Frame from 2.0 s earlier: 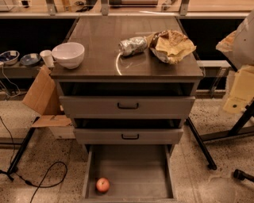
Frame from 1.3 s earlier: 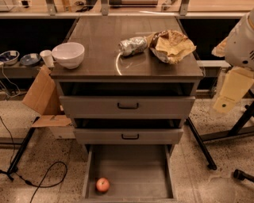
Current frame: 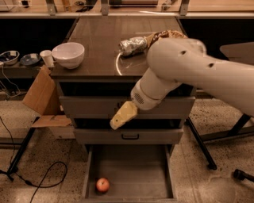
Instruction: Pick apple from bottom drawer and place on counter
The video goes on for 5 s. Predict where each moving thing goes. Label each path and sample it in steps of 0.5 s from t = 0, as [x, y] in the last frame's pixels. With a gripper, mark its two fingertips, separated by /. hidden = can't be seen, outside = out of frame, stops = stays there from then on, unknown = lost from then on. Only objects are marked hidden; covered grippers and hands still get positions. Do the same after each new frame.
robot gripper with yellow fingers: [113, 127]/[152, 98] [105, 126]/[144, 101] [101, 126]/[141, 101] [100, 128]/[139, 106] [97, 143]/[133, 125] [92, 161]/[126, 146] [85, 179]/[118, 167] [85, 180]/[117, 170] [84, 180]/[116, 172] [86, 180]/[117, 172] [88, 179]/[118, 174]

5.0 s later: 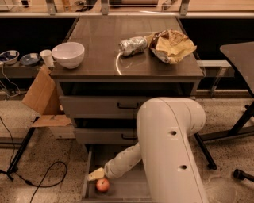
red apple: [103, 185] [103, 185] [103, 185] [103, 185] [103, 185] [102, 185] [101, 186] [104, 185] [109, 183] [117, 176] [125, 168]
robot gripper with yellow fingers: [88, 179]/[118, 174] [89, 182]/[118, 178] [88, 183]/[116, 181] [88, 183]/[115, 182] [89, 183]/[116, 184] [90, 183]/[114, 185] [95, 185]/[109, 186] [97, 184]/[112, 185] [102, 182]/[117, 183] [110, 174]/[125, 176] [117, 166]/[133, 167]

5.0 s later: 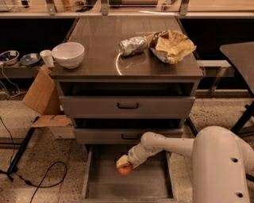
red apple: [125, 168] [131, 164] [138, 162] [144, 162] [148, 159] [151, 157] [156, 158] [155, 144] [153, 136] [150, 130] [140, 118]
robot gripper with yellow fingers: [117, 166]/[133, 167] [124, 162]/[140, 163] [130, 160]/[146, 161] [135, 160]/[153, 160] [139, 157]/[157, 157] [141, 155]/[160, 154] [145, 157]/[165, 155] [143, 144]/[164, 140] [140, 136]/[162, 132] [137, 131]/[160, 125] [127, 120]/[150, 114]

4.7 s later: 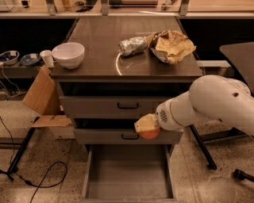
red apple: [149, 128] [135, 113] [127, 100] [123, 89] [119, 80] [115, 71] [113, 65] [114, 61] [118, 61] [117, 58] [115, 54]
robot gripper with yellow fingers: [137, 129]/[159, 123] [123, 115]/[145, 109] [114, 102]/[137, 96] [109, 91]/[133, 84] [106, 80]/[129, 75] [102, 70]/[125, 66] [100, 63]/[123, 61] [101, 59]/[124, 58] [107, 58]/[127, 59] [106, 55]/[126, 56] [104, 51]/[125, 53]

